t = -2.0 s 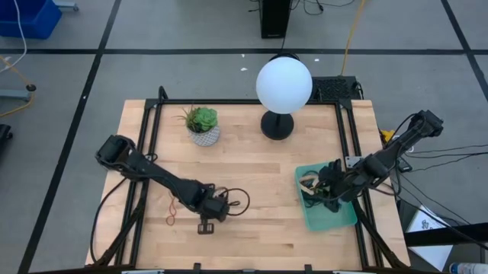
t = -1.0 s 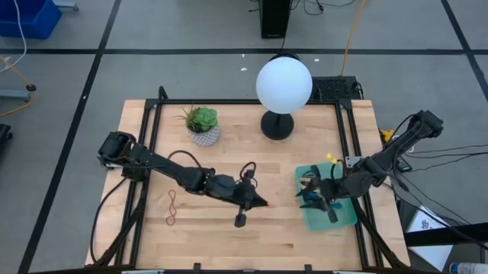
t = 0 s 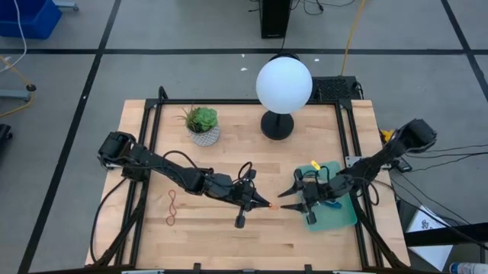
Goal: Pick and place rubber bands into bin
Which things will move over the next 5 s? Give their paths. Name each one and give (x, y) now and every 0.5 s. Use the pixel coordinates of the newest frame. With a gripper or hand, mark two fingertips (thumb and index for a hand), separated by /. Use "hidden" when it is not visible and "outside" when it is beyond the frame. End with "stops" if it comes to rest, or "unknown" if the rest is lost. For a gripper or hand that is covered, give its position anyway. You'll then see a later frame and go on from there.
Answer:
orange rubber band: (273, 207) (271, 206) (271, 205) (272, 203) (272, 202) (281, 194) (314, 190) stops
passer-by's hand: outside outside outside outside outside outside outside outside (364, 8)/(361, 11) (451, 33)/(443, 36) outside
robot's left gripper: (272, 205)/(271, 206) (271, 201)/(271, 202) (271, 200)/(271, 200) (271, 199)/(271, 200) (269, 195)/(268, 206) (256, 194)/(256, 205) (255, 193)/(255, 204) (255, 193)/(255, 204) (253, 200)/(252, 211) (252, 200)/(252, 211) (214, 195)/(217, 205)
robot's right gripper: (280, 206)/(278, 196) (274, 211)/(272, 202) (274, 209)/(272, 205) (273, 207)/(273, 207) (273, 207)/(273, 207) (285, 200)/(285, 200) (319, 186)/(319, 186) (320, 190)/(320, 190) (322, 192)/(322, 191) (321, 196)/(324, 189) (319, 198)/(323, 190)

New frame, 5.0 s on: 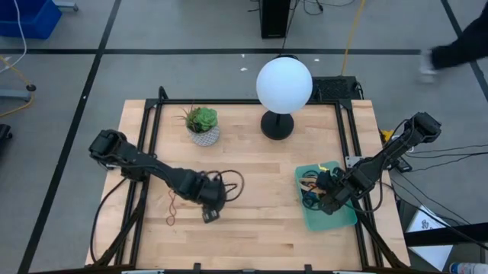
orange rubber band: (314, 190) (313, 191) (312, 192) (312, 193) (312, 194) (314, 195) (317, 196) (317, 196) hidden hidden (321, 199)
twisted red rubber band: (172, 208) (172, 208) (172, 208) (172, 208) (172, 208) (181, 208) (190, 209) (220, 206) (235, 199) stops
robot's left gripper: (214, 195)/(217, 205) (174, 200)/(182, 207) (170, 203)/(178, 208) (169, 206)/(178, 210) (172, 207)/(176, 209) (173, 207)/(173, 208) (189, 209)/(189, 209) (221, 209)/(221, 210) (235, 200)/(235, 200) stops
robot's right gripper: (319, 198)/(323, 190) (317, 200)/(320, 192) (317, 200)/(320, 192) (315, 202)/(318, 194) (313, 203)/(316, 196) (315, 205)/(317, 198) (318, 207)/(319, 200) (317, 208)/(318, 200) (305, 217)/(300, 207) (276, 202)/(275, 191) (256, 203)/(255, 193)

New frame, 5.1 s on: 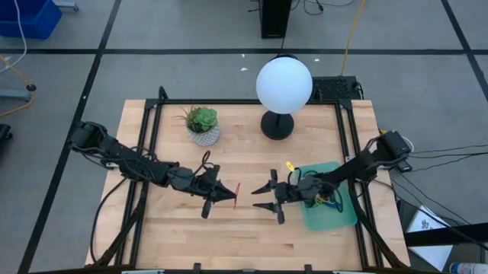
twisted red rubber band: (236, 196) (249, 196) (258, 193) (258, 195) (257, 193) (263, 190) (297, 178) (315, 183) hidden hidden hidden
robot's left gripper: (237, 197)/(237, 197) (247, 197)/(247, 197) (258, 198)/(258, 198) (257, 198)/(257, 198) (257, 198)/(257, 199) (252, 194)/(252, 203) (239, 193)/(240, 202) stops
robot's right gripper: (253, 203)/(252, 193) (250, 202)/(249, 192) (250, 202)/(250, 193) (250, 198)/(250, 196) (250, 198)/(250, 197) (259, 198)/(259, 198) (298, 183)/(298, 183) (332, 176)/(332, 176) (321, 187)/(321, 187) (320, 189)/(320, 189) (319, 192)/(321, 189)

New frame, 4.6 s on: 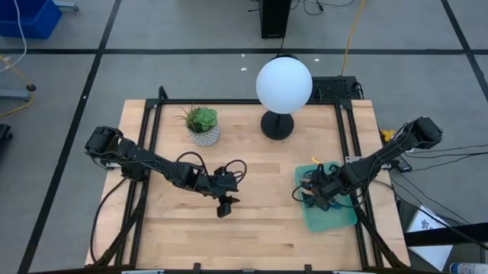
robot's left gripper: (239, 191)/(240, 201) (239, 191)/(240, 201) (239, 191)/(240, 201) (239, 191)/(240, 201) (239, 189)/(240, 199) (232, 172)/(233, 182) (204, 154)/(204, 164) (191, 151)/(190, 160) (188, 153)/(187, 162) (192, 157)/(190, 166) (193, 158)/(192, 167)
robot's right gripper: (320, 191)/(320, 190) (319, 193)/(321, 189) (319, 193)/(321, 187) (311, 194)/(313, 189) (301, 198)/(297, 191) (303, 174)/(301, 166) (310, 163)/(310, 156) (315, 161)/(314, 153) (316, 160)/(315, 153) (309, 163)/(309, 157) (307, 164)/(307, 157)

